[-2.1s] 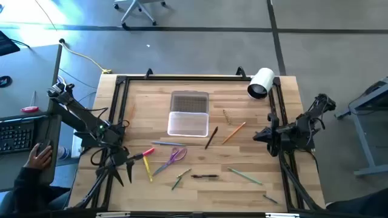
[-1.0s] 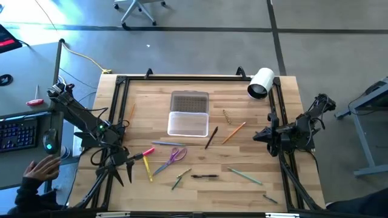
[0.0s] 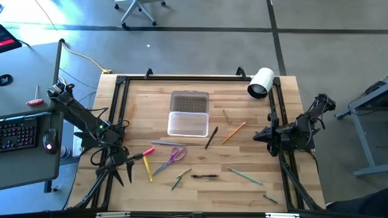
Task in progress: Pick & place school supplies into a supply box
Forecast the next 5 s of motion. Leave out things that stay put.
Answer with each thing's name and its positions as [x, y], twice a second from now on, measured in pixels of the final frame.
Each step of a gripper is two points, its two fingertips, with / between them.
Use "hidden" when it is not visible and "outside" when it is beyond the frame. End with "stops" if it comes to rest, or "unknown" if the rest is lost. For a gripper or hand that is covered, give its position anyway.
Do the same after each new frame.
robot's left gripper: [130, 184]/[122, 188] [130, 184]/[122, 188] [130, 184]/[122, 188] [141, 177]/[134, 182] [153, 163]/[148, 170] [159, 135]/[159, 142] [148, 115]/[151, 121] [143, 104]/[148, 106] [140, 105]/[146, 106] [133, 107]/[139, 108] [134, 109]/[140, 110]

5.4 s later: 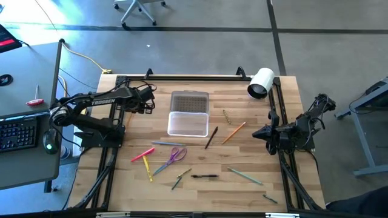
orange pencil with eraser: [130, 117] [130, 117] [130, 117] [130, 117] [130, 117] [131, 117] [139, 117] [151, 118] [156, 120] stops
robot's left gripper: [134, 109]/[140, 110] [139, 108]/[145, 109] [135, 110]/[141, 110] [127, 109]/[133, 110] [130, 109]/[136, 110] [132, 111]/[134, 111] [144, 108]/[144, 108] [152, 106]/[153, 107] [159, 110]/[163, 112] [160, 111]/[163, 111] [163, 110]/[164, 110]

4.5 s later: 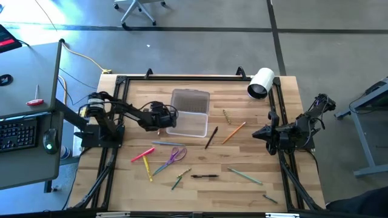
robot's left gripper: [160, 111]/[163, 111] [163, 110]/[164, 110] [164, 108]/[164, 108] [158, 112]/[164, 113] [156, 111]/[160, 111] [157, 111]/[158, 111] [159, 108]/[159, 108] [157, 113]/[160, 114] [156, 113]/[158, 113] [151, 115]/[157, 116] [150, 114]/[155, 114]

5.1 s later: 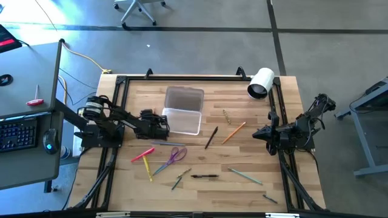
orange pencil with eraser: [153, 123] [153, 123] [153, 123] [153, 123] [153, 123] [152, 122] [152, 122] [151, 122] [146, 123] [139, 125] [136, 125]
robot's left gripper: [151, 114]/[154, 114] [153, 113]/[154, 113] [152, 107]/[153, 107] [153, 118]/[155, 118] [149, 123]/[153, 124] [148, 121]/[152, 122] [147, 119]/[151, 119] [149, 118]/[150, 118] [146, 116]/[146, 116] [148, 107]/[151, 108] [151, 99]/[155, 100]
robot's right gripper: [252, 137]/[252, 137] [252, 137]/[252, 137] [252, 137]/[252, 137] [252, 137]/[252, 137] [252, 137]/[252, 137] [252, 137]/[252, 137] [252, 137]/[252, 137] [252, 137]/[252, 137] [253, 136]/[253, 136] [258, 148]/[258, 148] [248, 131]/[248, 131]

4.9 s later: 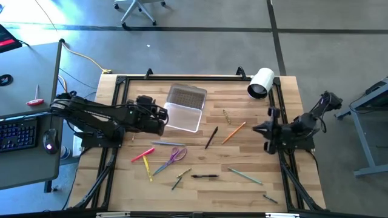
robot's left gripper: [152, 99]/[156, 100] [140, 113]/[143, 113] [132, 121]/[138, 122] [132, 116]/[138, 117] [135, 114]/[139, 114] [140, 118]/[144, 119] [142, 134]/[147, 135] [137, 143]/[142, 143] [139, 142]/[144, 141] stops
robot's right gripper: [251, 130]/[251, 130] [239, 129]/[239, 129] [237, 131]/[237, 131] [237, 131]/[237, 131] stops

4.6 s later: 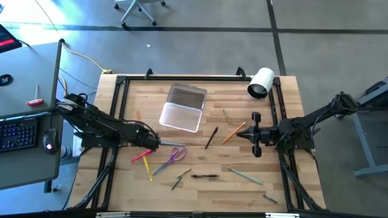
orange pencil with eraser: [139, 125] [140, 124] [142, 124] [152, 118] [165, 108] [180, 105] [184, 107] [183, 113] [183, 119] stops
robot's left gripper: [141, 141]/[145, 140] [139, 140]/[144, 139] [142, 140]/[142, 140] [144, 132]/[144, 132] [156, 124]/[157, 124] [171, 121]/[171, 121] [163, 116]/[163, 117] [167, 113]/[168, 117] [173, 107]/[176, 112] [179, 95]/[182, 99] [170, 92]/[172, 96]
robot's right gripper: [236, 135]/[236, 135] [237, 134]/[237, 134] [237, 134]/[237, 134] [237, 134]/[237, 134] [237, 134]/[237, 134] [237, 134]/[237, 134] [237, 134]/[237, 134] [237, 134]/[237, 134] [232, 123]/[232, 123] [226, 119]/[226, 119] [225, 116]/[226, 114]

